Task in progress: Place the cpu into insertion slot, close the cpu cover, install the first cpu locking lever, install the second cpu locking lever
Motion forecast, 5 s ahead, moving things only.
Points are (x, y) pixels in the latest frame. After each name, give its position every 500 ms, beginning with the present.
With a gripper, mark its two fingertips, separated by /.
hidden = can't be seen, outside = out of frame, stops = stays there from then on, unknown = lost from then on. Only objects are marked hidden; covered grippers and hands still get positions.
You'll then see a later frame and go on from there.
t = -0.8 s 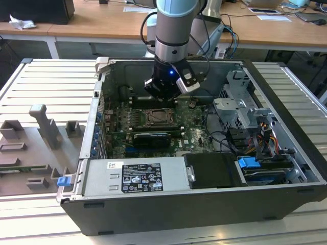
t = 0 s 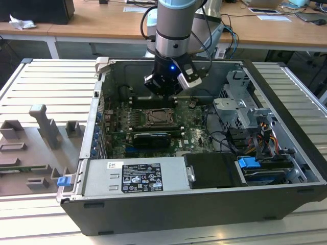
gripper: (165, 105)/(165, 105) (165, 106)/(165, 107) (166, 108)/(165, 108) (166, 106)/(166, 106) (167, 111)/(166, 111) (167, 113)/(167, 113) (167, 117)/(167, 117) (167, 119)/(167, 119) (166, 119)/(165, 119) (163, 120)/(163, 120) (153, 123)/(153, 123)

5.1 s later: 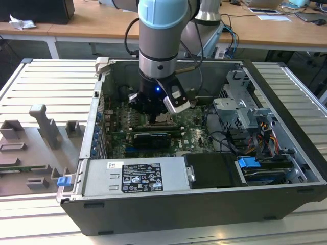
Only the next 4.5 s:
gripper: (153, 123)/(153, 123) (153, 124)/(153, 124) (152, 124)/(152, 124) (150, 126)/(150, 126) (149, 126)/(149, 126) (147, 126)/(147, 126) (147, 127)/(146, 127) (146, 128)/(146, 128) (145, 127)/(145, 127) (145, 124)/(145, 124)

